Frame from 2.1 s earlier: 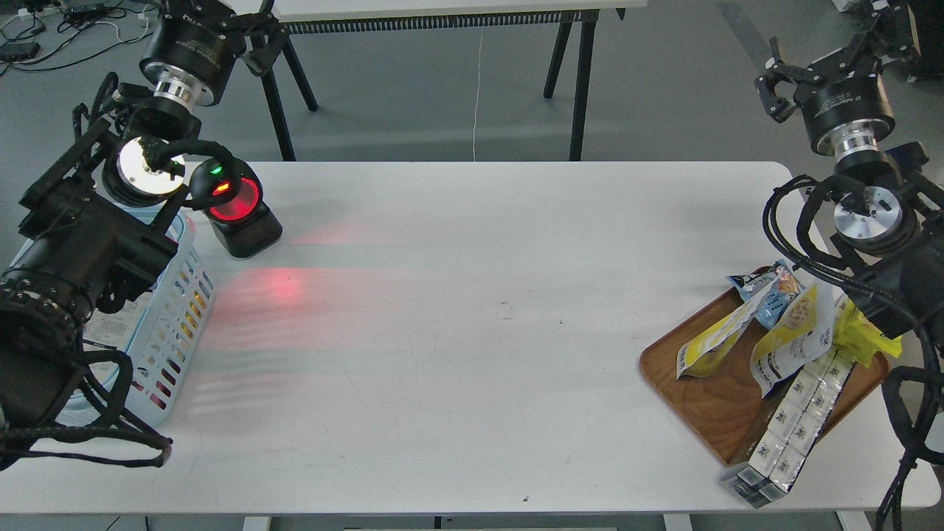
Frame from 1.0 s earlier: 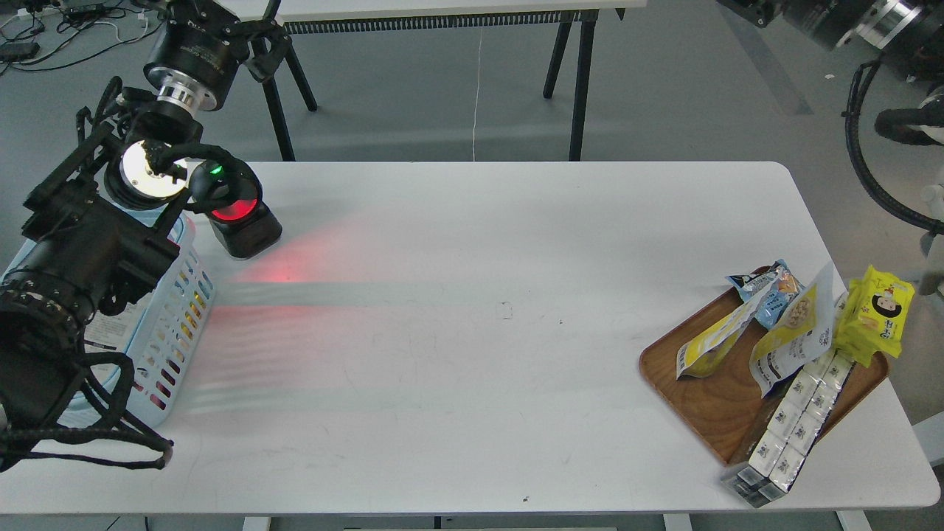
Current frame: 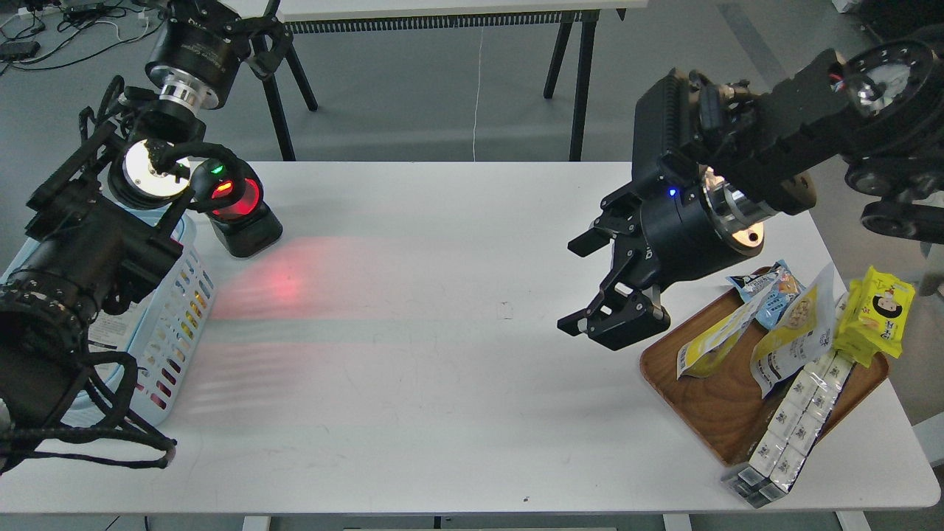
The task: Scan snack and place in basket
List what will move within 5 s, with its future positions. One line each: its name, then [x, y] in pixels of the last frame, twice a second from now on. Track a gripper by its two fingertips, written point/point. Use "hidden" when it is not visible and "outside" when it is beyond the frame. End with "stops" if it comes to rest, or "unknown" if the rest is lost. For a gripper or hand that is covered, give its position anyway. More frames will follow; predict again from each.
yellow and white snack pouch: [720, 336] [720, 336] [720, 336] [719, 336] [718, 335] [687, 309] [621, 249] [512, 249] [458, 281] [453, 303] [456, 309]
robot's right gripper: [573, 326]/[583, 255] [678, 367]/[669, 297] [729, 386]/[715, 323] [744, 351]/[738, 298] [724, 320]/[723, 315] [723, 299]/[723, 299] [637, 228]/[637, 228] [518, 226]/[518, 226] [470, 273]/[470, 273] [468, 286]/[468, 286] [469, 292]/[468, 283]

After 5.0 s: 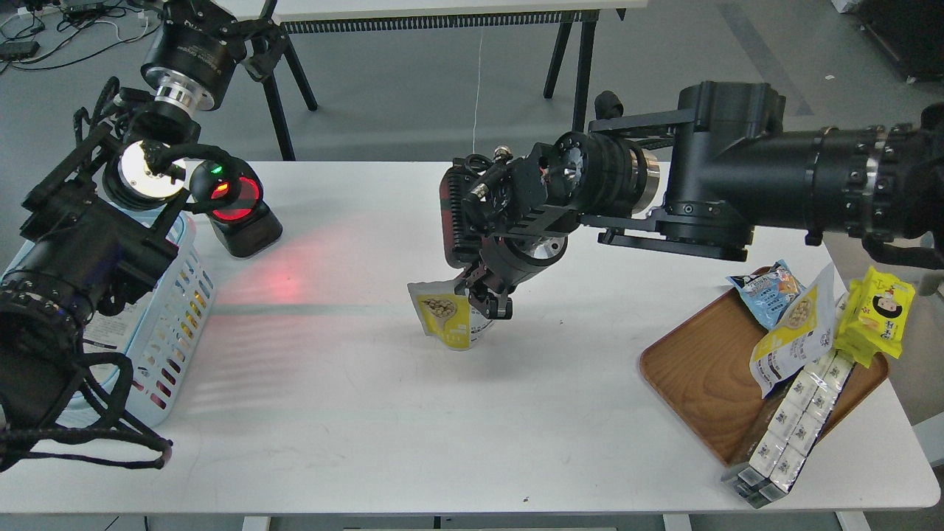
yellow and white snack pouch: [456, 310] [460, 307] [460, 307] [460, 307] [460, 307] [460, 307] [460, 306] [462, 299] [456, 283] [358, 252] [329, 224]
robot's left gripper: outside/[285, 6] outside outside outside [560, 146]/[511, 109] [510, 289]/[490, 230] [479, 298]/[467, 268] [463, 286]/[463, 286] [456, 262]/[456, 262] [346, 233]/[346, 233] [324, 209]/[324, 209]
robot's right gripper: [469, 292]/[468, 283] [469, 261]/[472, 198] [507, 137]/[545, 97] outside/[651, 30] outside [845, 10]/[769, 65] [843, 9]/[767, 64] [841, 11]/[765, 66] [843, 4]/[766, 60] outside/[773, 55] [854, 1]/[775, 56]

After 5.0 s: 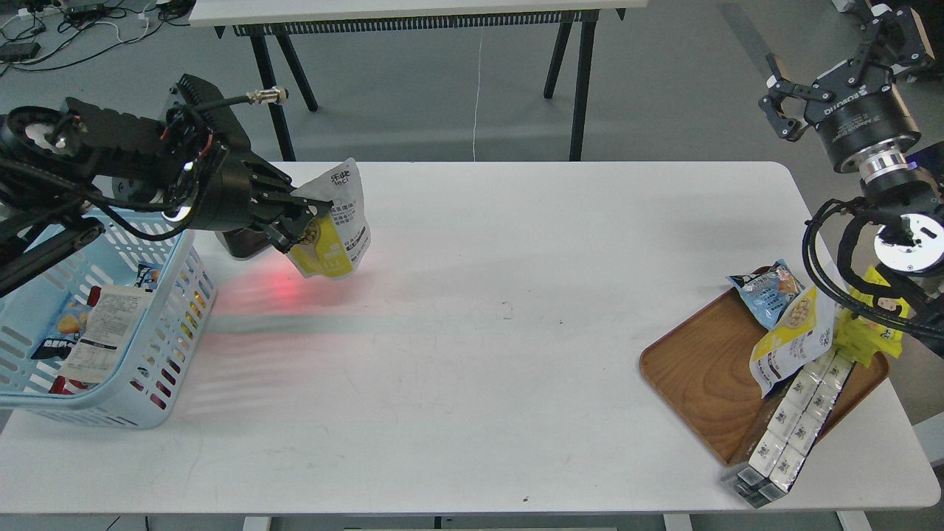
yellow and white snack pouch: [327, 223] [321, 225] [313, 227] [313, 226] [301, 199] [263, 192] [210, 226] [157, 261] stops
robot's left gripper: [323, 209]/[323, 209] [314, 208]/[314, 208] [310, 214]/[310, 214] [311, 214]/[311, 214] [317, 196]/[317, 196] [175, 136]/[175, 136] [61, 194]/[61, 194] [81, 228]/[30, 207] [130, 54]/[86, 66] outside outside
robot's right gripper: [854, 1]/[775, 56] [849, 1]/[771, 56] [848, 1]/[769, 56] [847, 3]/[768, 57] [850, 2]/[771, 57] [851, 6]/[773, 60] [848, 12]/[771, 65] [848, 12]/[771, 66] [859, 7]/[780, 61] outside/[827, 26] outside/[851, 4]

